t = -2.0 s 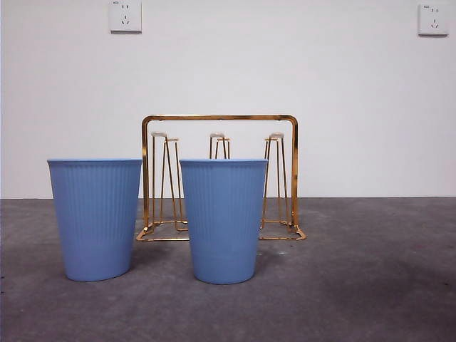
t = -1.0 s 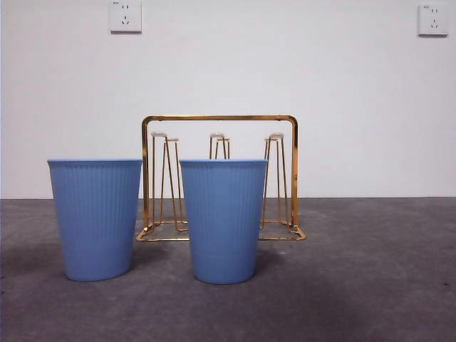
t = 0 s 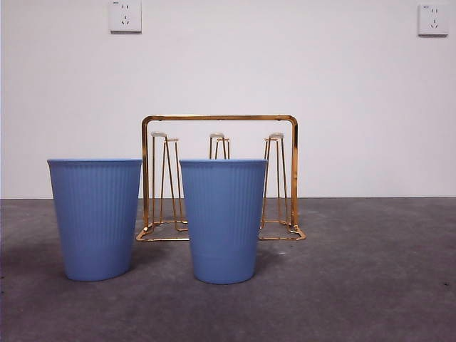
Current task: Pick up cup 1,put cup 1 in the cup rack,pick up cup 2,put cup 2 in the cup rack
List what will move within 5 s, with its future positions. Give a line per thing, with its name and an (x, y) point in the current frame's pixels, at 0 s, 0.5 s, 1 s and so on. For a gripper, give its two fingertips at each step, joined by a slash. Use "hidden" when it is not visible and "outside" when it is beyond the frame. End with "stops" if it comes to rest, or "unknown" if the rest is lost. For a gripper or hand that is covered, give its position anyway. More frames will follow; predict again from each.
right gripper: outside (292, 8)/(351, 73) (239, 145)/(296, 172) (255, 201)/(269, 207) outside outside outside outside outside outside outside

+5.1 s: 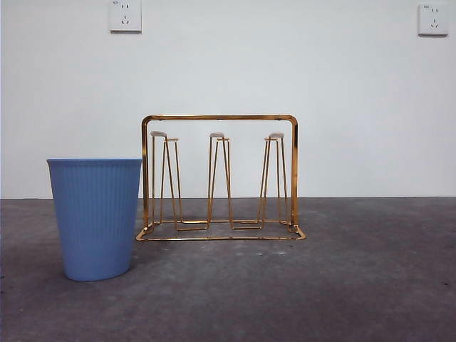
blue ribbed cup: hidden hidden hidden (285, 13) (287, 41) (275, 66) (278, 97) (276, 130) (276, 164) (276, 173) (278, 173)
left gripper: outside outside outside outside (262, 45)/(317, 32) (251, 71)/(302, 65) (254, 99)/(304, 97) (254, 130)/(302, 132) (253, 161)/(301, 166) (254, 170)/(302, 175) (251, 178)/(303, 182)

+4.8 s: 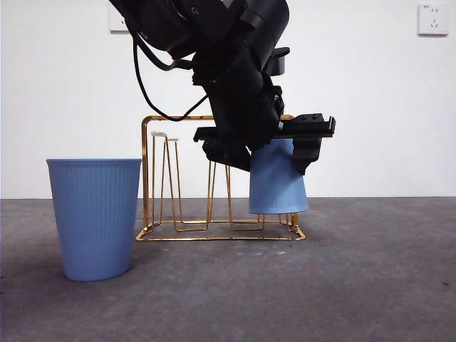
blue ribbed cup: (95, 217) (95, 217) (95, 217) (95, 217) (95, 217) (95, 217) (95, 217) (102, 200) hidden hidden hidden
left gripper: (254, 171)/(303, 175) (248, 187)/(304, 192) (236, 210)/(297, 214) (240, 155)/(309, 140) outside outside outside outside outside outside outside
right gripper: outside outside outside outside outside (140, 53)/(201, 98) (122, 142)/(178, 171) (131, 193)/(153, 203) outside outside outside

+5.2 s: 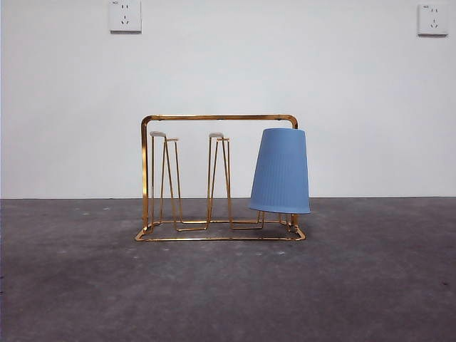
blue ribbed cup: hidden hidden hidden hidden hidden hidden (139, 20) (153, 57) (155, 93) (159, 122) (162, 154)
left gripper: outside outside outside outside outside outside outside (130, 54)/(185, 56) (133, 89)/(186, 92) (137, 117)/(188, 120) (140, 147)/(191, 152)

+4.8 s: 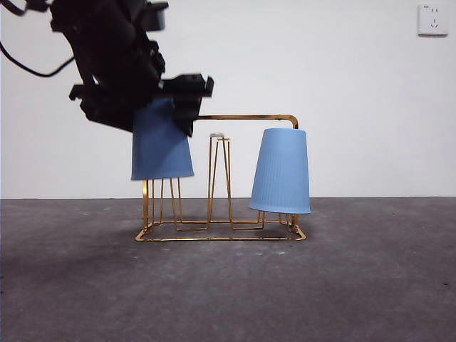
blue ribbed cup: (161, 138) (163, 172) stops
left gripper: (139, 133)/(190, 137) (142, 165)/(192, 170) (139, 165)/(191, 171) (124, 201)/(188, 206) (107, 143)/(178, 127) outside outside outside outside outside outside

